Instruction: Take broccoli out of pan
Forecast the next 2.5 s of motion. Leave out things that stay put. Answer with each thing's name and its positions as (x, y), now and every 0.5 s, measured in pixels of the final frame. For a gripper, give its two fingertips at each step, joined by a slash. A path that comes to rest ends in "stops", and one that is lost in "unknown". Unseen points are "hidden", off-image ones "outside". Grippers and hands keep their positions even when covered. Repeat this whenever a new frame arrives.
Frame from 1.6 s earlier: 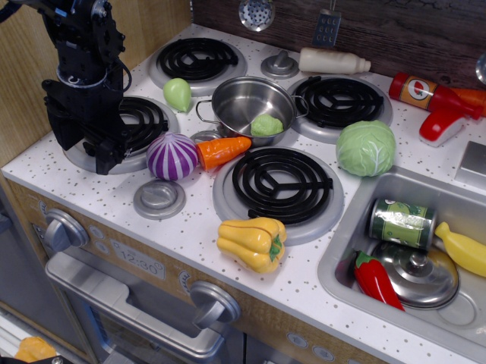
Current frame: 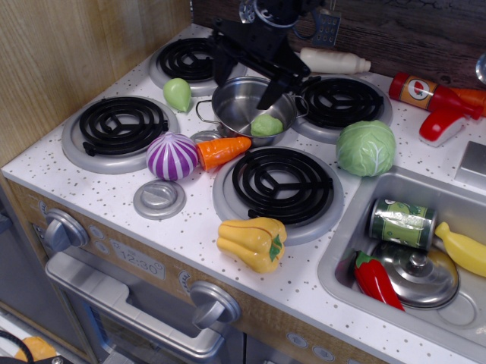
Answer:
green toy broccoli: (267, 127) (266, 126) (263, 121) (261, 119) (258, 119) (259, 84)
black robot gripper: (220, 85)/(261, 108) (233, 103)/(272, 123) (238, 114)/(275, 134) (241, 122)/(274, 137) (240, 123)/(272, 137) (236, 93)/(271, 109)

